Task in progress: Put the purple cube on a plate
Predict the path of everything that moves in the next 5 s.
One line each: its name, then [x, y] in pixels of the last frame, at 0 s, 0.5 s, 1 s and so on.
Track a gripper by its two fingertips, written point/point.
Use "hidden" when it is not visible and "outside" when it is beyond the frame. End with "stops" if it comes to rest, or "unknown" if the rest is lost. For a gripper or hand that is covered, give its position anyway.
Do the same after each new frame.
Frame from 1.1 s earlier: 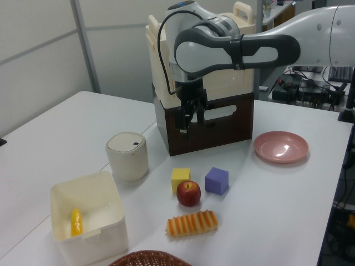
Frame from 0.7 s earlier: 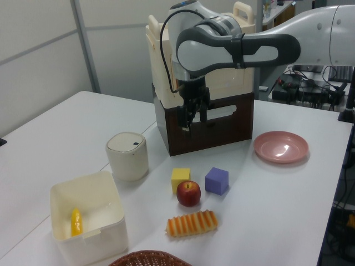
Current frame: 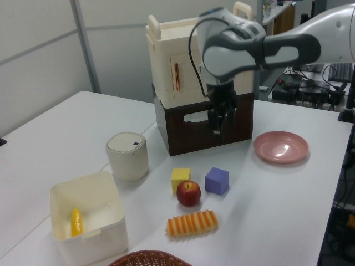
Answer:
purple cube: [216, 181] [216, 181] [216, 181] [215, 182] [216, 180] [237, 164] [267, 144] [280, 138] stops
gripper: [231, 124]/[220, 138] [241, 155]/[231, 170] [234, 169]/[225, 185] [222, 176]/[213, 192] [216, 176]/[209, 186] [235, 153]/[229, 162] [272, 134]/[268, 142] [281, 126]/[275, 137] [255, 118]/[245, 131] [217, 132]/[203, 146] [212, 128]/[198, 144]

